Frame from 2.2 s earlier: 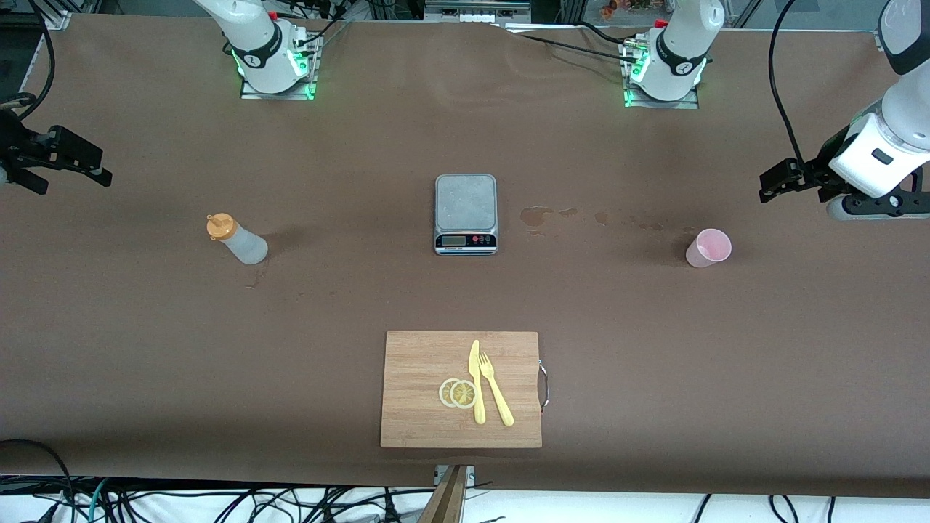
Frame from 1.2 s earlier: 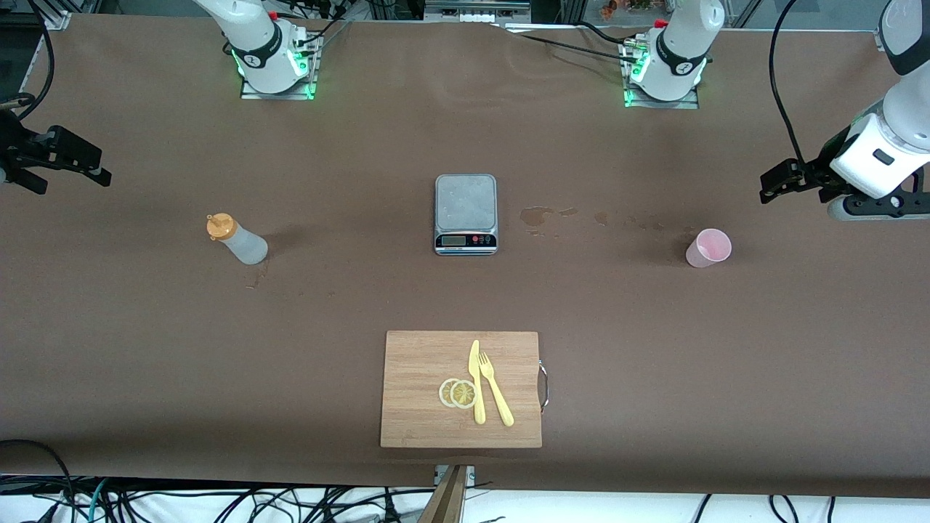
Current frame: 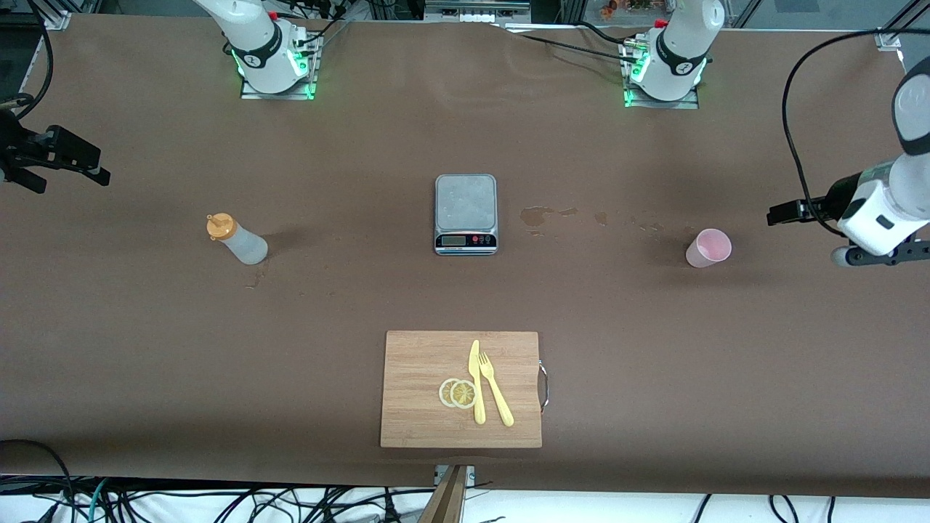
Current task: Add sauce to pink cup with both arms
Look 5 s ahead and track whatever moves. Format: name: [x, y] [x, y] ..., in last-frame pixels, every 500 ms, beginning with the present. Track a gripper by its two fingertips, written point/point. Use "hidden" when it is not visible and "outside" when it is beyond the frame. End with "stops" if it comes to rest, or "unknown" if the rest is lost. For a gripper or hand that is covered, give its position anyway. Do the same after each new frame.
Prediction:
pink cup: [708, 248] [708, 248] [708, 248] [708, 248] [709, 247] [710, 245] [667, 235] [599, 217] [538, 204] [497, 200] [477, 194]
robot's left gripper: [770, 219]/[819, 214] [749, 229]/[793, 225] [735, 236]/[776, 235] [714, 246]/[751, 246] [717, 246]/[735, 246] [723, 247]/[725, 247] [699, 244]/[700, 244] [618, 223]/[620, 224] [545, 198]/[547, 198] [505, 203]/[507, 203] [487, 195]/[489, 195]

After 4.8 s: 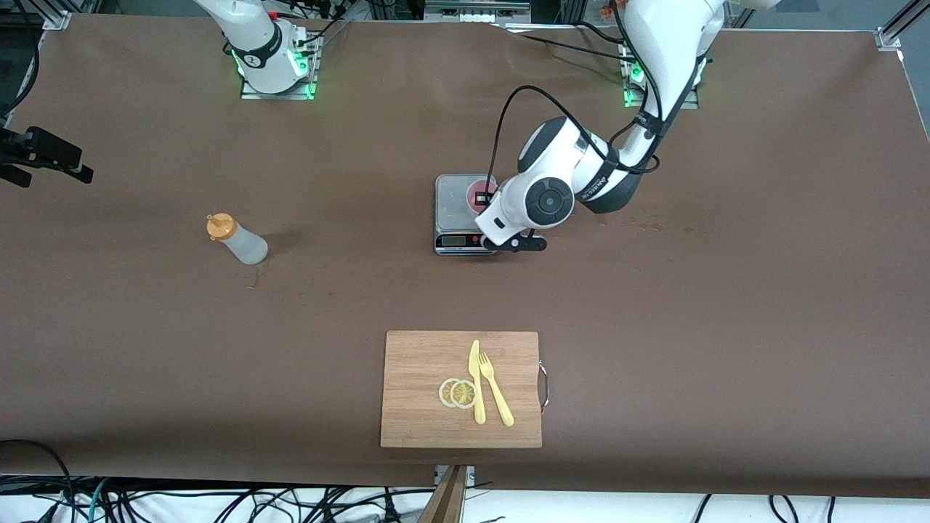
robot's left gripper: [495, 198]/[497, 199] [483, 191]/[485, 191] [476, 190]/[495, 191] [476, 168]/[516, 171] [518, 177]/[563, 178] [607, 200]/[657, 205] [697, 210]/[750, 217] [741, 199]/[796, 203] [734, 200]/[790, 204] [735, 207]/[792, 213] [739, 210]/[795, 215]
robot's right gripper: [30, 181]/[88, 178] [29, 181]/[87, 178] [29, 181]/[86, 178] [28, 181]/[85, 178] [25, 183]/[83, 180] [22, 186]/[80, 183] [42, 200]/[98, 189] [90, 238]/[127, 203] [127, 268]/[143, 225] [161, 264]/[165, 221] [212, 260]/[210, 222]

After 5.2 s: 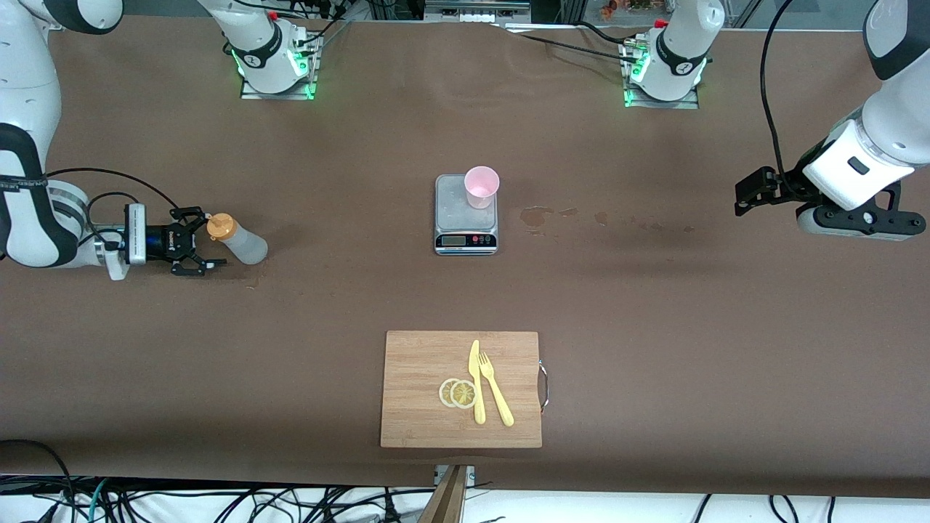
sauce bottle with orange cap: [240, 240] [240, 240] [240, 241] [242, 246] [245, 260] [268, 266] [303, 250] [339, 233] [360, 205] [369, 182] [382, 165]
robot's right gripper: [226, 259]/[225, 222] [229, 258]/[227, 221] [234, 257]/[232, 222] [246, 249]/[244, 231] [250, 262]/[249, 246] [274, 272]/[273, 254] [326, 259]/[326, 240] [349, 243]/[351, 225] [367, 220]/[369, 202] [380, 188]/[382, 170] [392, 175]/[394, 158]

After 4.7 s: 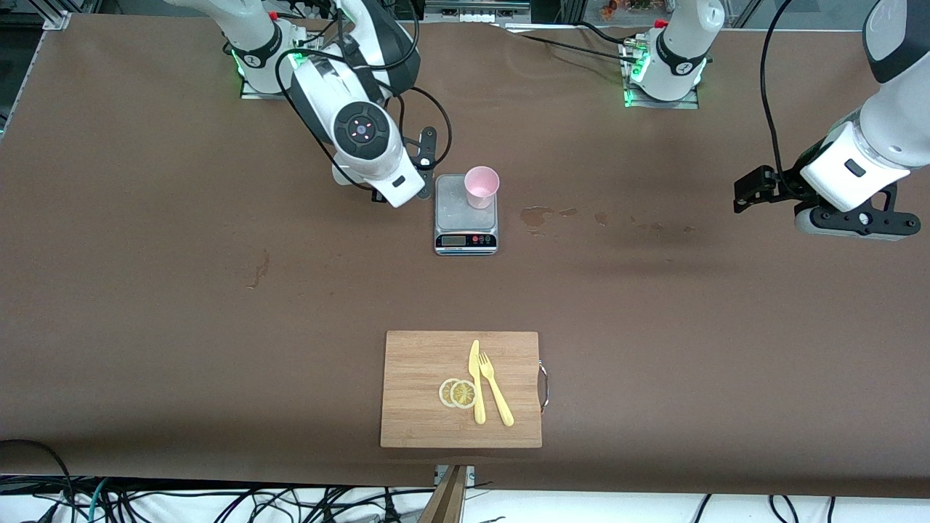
sauce bottle with orange cap: [372, 174] [387, 159] [395, 152] [403, 146] [411, 150] [414, 163] [408, 167] [361, 184] [306, 200] [249, 217] [205, 234]
robot's right gripper: [386, 182]/[387, 165] [398, 170]/[400, 154] [410, 159]/[413, 143] [411, 156]/[415, 140] [420, 161]/[424, 146] [421, 176]/[426, 161] [422, 178]/[427, 162] [370, 191]/[374, 173] [292, 219]/[294, 199] [225, 231]/[223, 211] [211, 238]/[208, 220]

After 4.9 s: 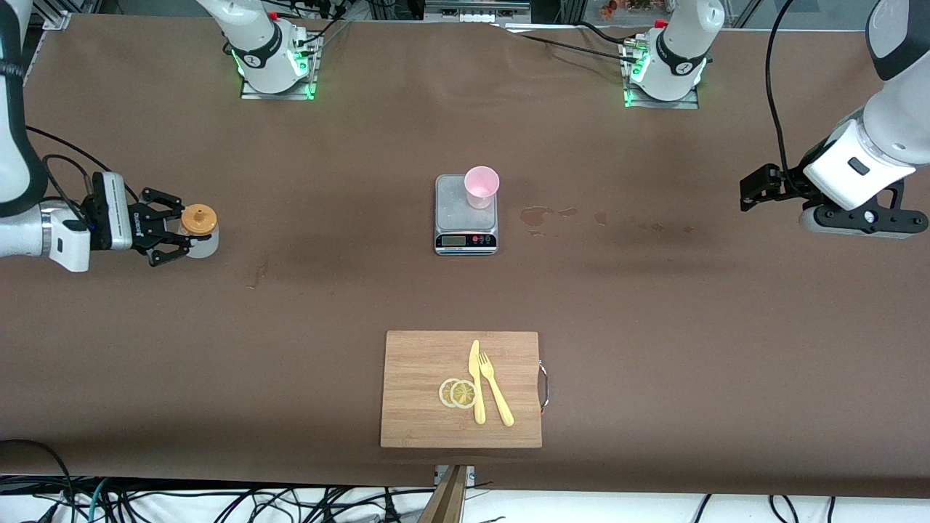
sauce bottle with orange cap: [201, 231] [227, 249] [242, 254] stops
robot's left gripper: [744, 205]/[802, 209] [744, 205]/[801, 210] [745, 205]/[803, 210] [745, 205]/[803, 210] [745, 205]/[803, 210] [745, 205]/[803, 210] [745, 205]/[803, 210] [744, 205]/[802, 210] [752, 206]/[811, 210] [764, 207]/[825, 211] [773, 208]/[835, 211]
robot's right gripper: [210, 236]/[207, 218] [237, 253]/[235, 237] [248, 258]/[247, 243] [243, 261]/[242, 240] [230, 273]/[231, 235] [197, 265]/[197, 227] [132, 246]/[134, 202] [102, 233]/[115, 186] [72, 221]/[112, 184] [49, 196]/[107, 179] [64, 181]/[123, 174]

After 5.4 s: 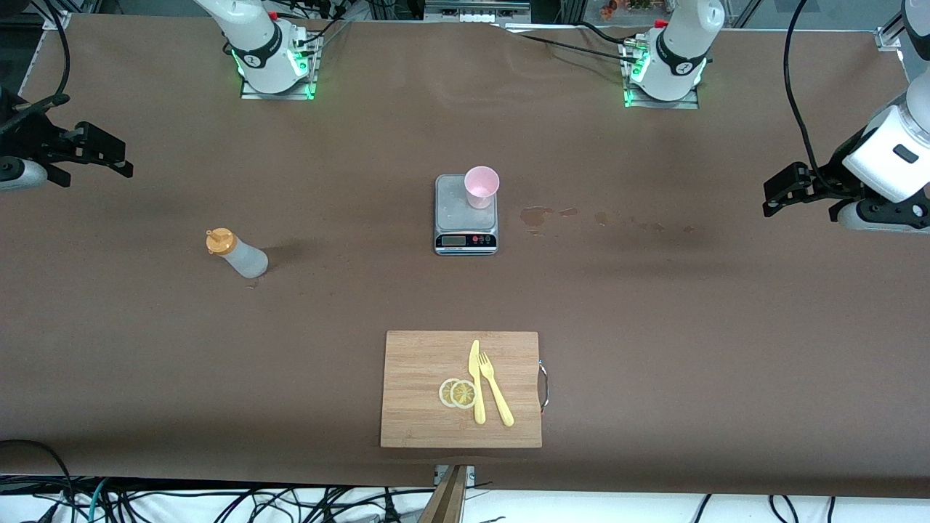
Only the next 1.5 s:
robot's right gripper: [70, 181]/[128, 172] [52, 179]/[113, 173] [25, 174]/[91, 170] [15, 172]/[82, 168]

